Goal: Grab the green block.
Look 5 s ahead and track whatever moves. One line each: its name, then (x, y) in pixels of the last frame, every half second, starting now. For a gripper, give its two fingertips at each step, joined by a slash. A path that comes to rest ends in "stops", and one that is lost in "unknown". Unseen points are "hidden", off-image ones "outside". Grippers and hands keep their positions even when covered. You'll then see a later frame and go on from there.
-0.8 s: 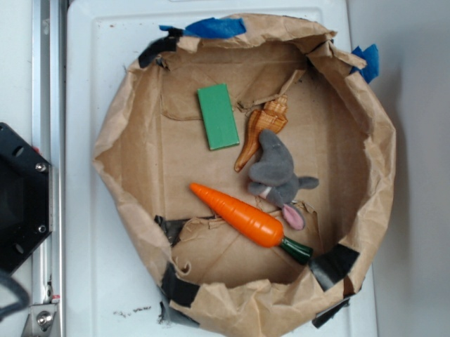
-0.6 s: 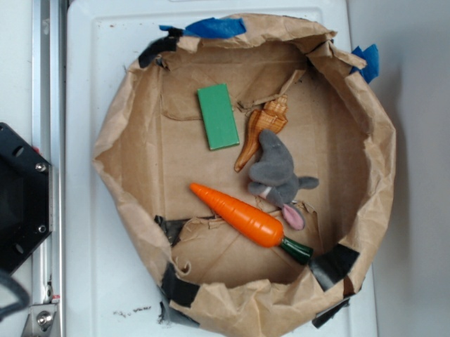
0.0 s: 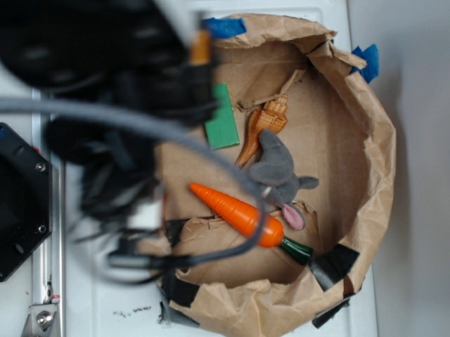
green block: (218, 117) hidden hidden hidden hidden hidden (218, 116) (219, 116) (218, 120) (214, 131) (210, 142)
robot's right gripper: (81, 115)/(73, 230) (267, 115)/(233, 205) (277, 152)/(220, 215) (266, 148)/(213, 206) (244, 130)/(195, 180) (247, 115)/(202, 162) (239, 116)/(193, 159) (254, 118)/(211, 158) (264, 124)/(224, 161) (259, 129)/(227, 159) (238, 139)/(205, 172)

